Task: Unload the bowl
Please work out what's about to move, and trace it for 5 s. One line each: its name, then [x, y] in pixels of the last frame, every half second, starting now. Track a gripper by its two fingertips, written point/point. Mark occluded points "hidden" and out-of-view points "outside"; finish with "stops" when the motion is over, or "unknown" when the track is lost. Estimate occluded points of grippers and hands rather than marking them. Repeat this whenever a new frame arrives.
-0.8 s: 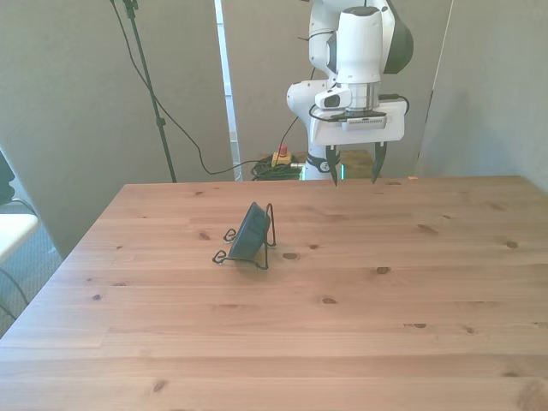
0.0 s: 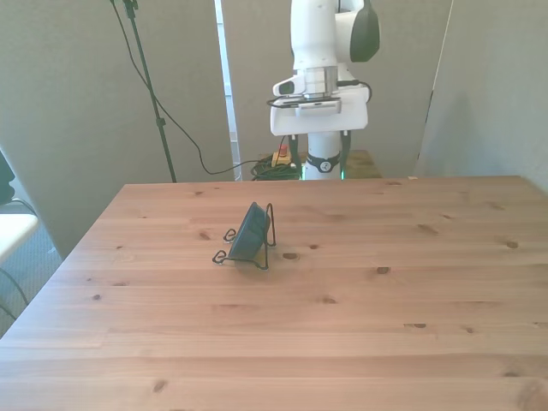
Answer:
dark blue bowl: [249, 232] [249, 232] [249, 232] [249, 232] [249, 232] [249, 232] [249, 232] [249, 232] [249, 233] [247, 231] [243, 219]
gripper: [301, 174]/[337, 171] [256, 177]/[293, 169] [252, 180]/[290, 172] [237, 185]/[274, 174] [244, 204]/[278, 188] [250, 212]/[283, 194] [251, 220]/[284, 201] [248, 221]/[280, 205] [254, 219]/[273, 209] [263, 215]/[266, 213] [261, 204]/[261, 204]

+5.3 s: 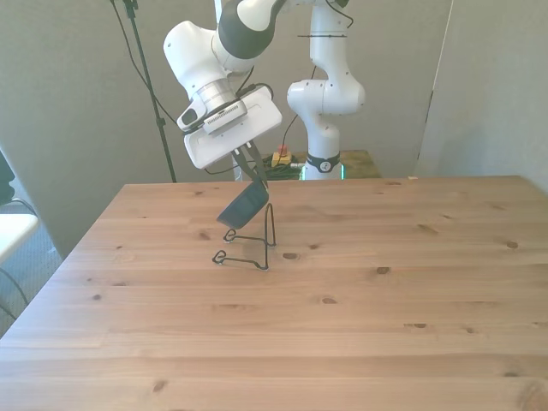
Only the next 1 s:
dark blue bowl: [243, 205] [261, 183] [291, 190]
gripper: [264, 187]/[264, 187] [279, 163]/[279, 163] [311, 173]/[311, 173]

